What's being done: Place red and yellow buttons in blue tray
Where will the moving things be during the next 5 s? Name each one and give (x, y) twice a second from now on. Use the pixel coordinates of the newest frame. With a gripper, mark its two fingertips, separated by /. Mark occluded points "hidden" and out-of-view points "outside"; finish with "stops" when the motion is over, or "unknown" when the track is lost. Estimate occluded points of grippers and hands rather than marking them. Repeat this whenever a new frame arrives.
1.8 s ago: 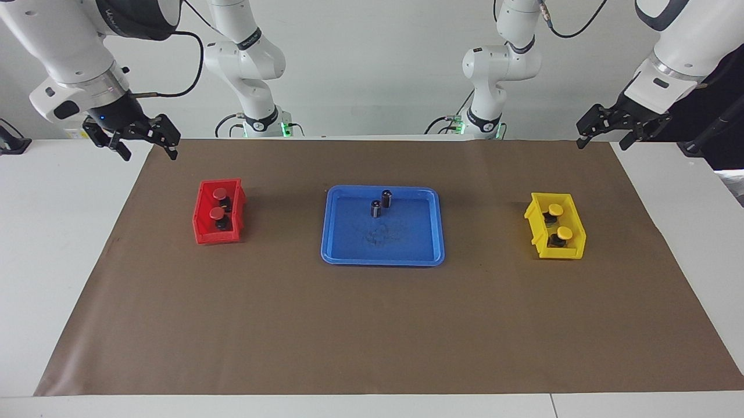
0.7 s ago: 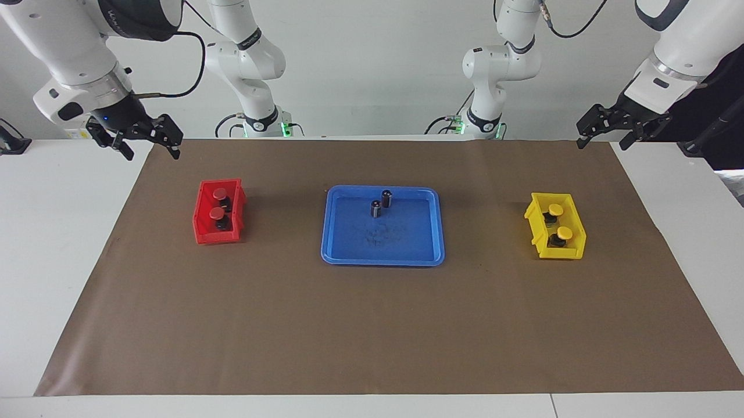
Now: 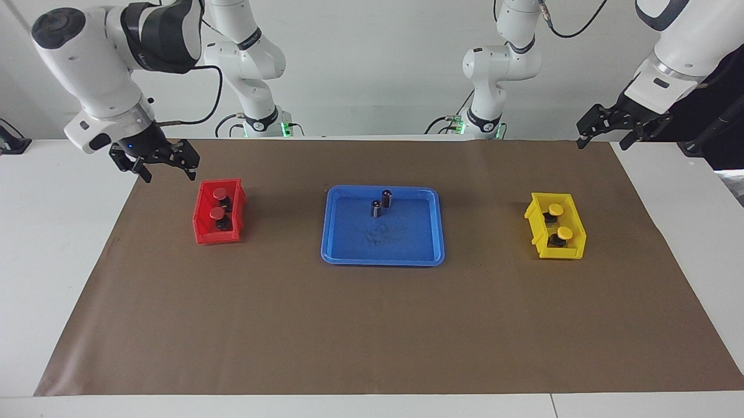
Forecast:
red push button: (220, 218) (220, 218) (220, 218) (220, 218) (220, 218) (220, 218) (218, 209) (242, 206) (345, 227) (371, 240) (370, 237)
robot's left gripper: (583, 145)/(623, 146) (583, 145)/(623, 146) (583, 145)/(623, 146) (582, 145)/(622, 146) (581, 155)/(619, 155) (569, 189)/(604, 189) (561, 221)/(589, 221) (562, 229)/(585, 229) (560, 231)/(583, 231) (557, 233)/(579, 233) (559, 234)/(573, 234)
robot's right gripper: (150, 179)/(191, 178) (181, 211)/(215, 209) (195, 219)/(221, 218) (202, 222)/(225, 220) (205, 220)/(227, 219) (209, 220)/(227, 219) (205, 214)/(220, 213) (239, 205)/(256, 204) (349, 231)/(364, 232) (363, 241)/(378, 242) (364, 237)/(378, 239)

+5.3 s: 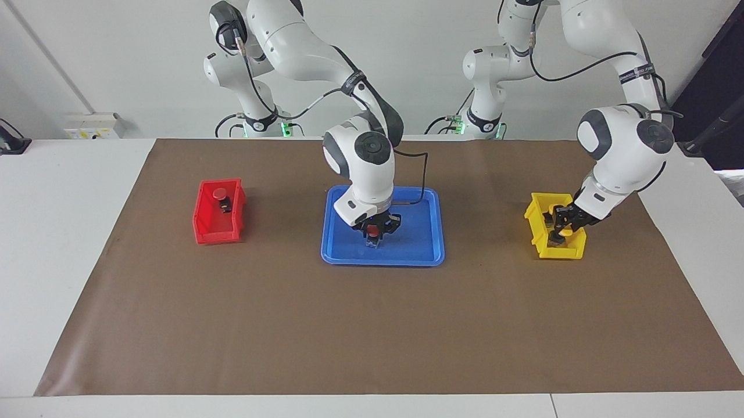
red push button: (222, 200) (222, 200) (222, 200) (222, 200) (222, 200) (222, 200) (222, 200) (222, 200) (222, 200) (220, 195) (248, 190)
yellow push button: (560, 236) (553, 216) (472, 217) (427, 225) (409, 231) (406, 236) (403, 240) stops
robot's left gripper: (559, 231)/(573, 231) (553, 207)/(569, 205) (470, 211)/(485, 208) (410, 222)/(424, 219) (398, 235)/(411, 231) (397, 239)/(411, 236) (395, 240)/(412, 236) (405, 229)/(431, 222) (491, 229)/(524, 222) (570, 222)/(605, 218) (561, 211)/(593, 210)
robot's right gripper: (365, 236)/(380, 237) (355, 234)/(382, 237) (255, 210)/(283, 213) (200, 196)/(227, 195) (202, 194)/(224, 193) (206, 197)/(228, 195) (210, 197)/(231, 195) (211, 197)/(231, 195) (215, 197)/(229, 195) (210, 191)/(224, 189) (256, 185)/(273, 185)

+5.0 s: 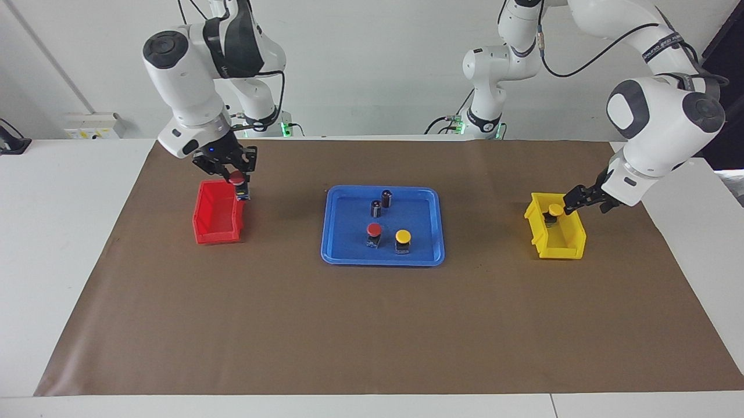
red push button: (239, 186) (330, 227) (339, 237) stops
yellow push button: (553, 215) (553, 215) (553, 215) (553, 215) (553, 215) (554, 215) (568, 196) (481, 198) (436, 217) (423, 232) (424, 237)
robot's left gripper: (563, 212)/(596, 210) (550, 203)/(581, 204) (549, 204)/(573, 204) (550, 208)/(571, 208) (549, 212)/(569, 212) (553, 214)/(567, 214) (567, 189)/(582, 188) (474, 196)/(488, 195) (420, 214)/(434, 212) (416, 234)/(430, 232) (419, 236)/(433, 234)
robot's right gripper: (246, 183)/(262, 182) (330, 224)/(345, 225) (332, 232)/(347, 233) (336, 230)/(350, 231) (324, 228)/(357, 229) (250, 193)/(290, 198) (146, 151)/(188, 156) (123, 160)/(165, 161) (133, 155)/(175, 155) stops

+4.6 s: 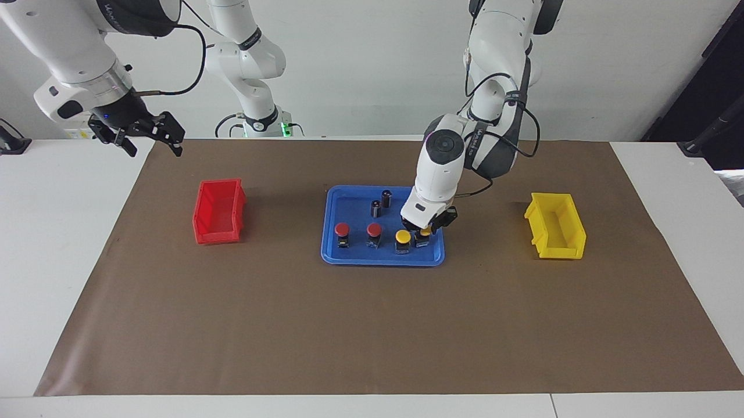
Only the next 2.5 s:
robot's left gripper: (418, 235)/(431, 233) (419, 237)/(433, 235) (419, 238)/(438, 235) (431, 226)/(457, 221) (491, 218)/(527, 212) (552, 184)/(588, 180)

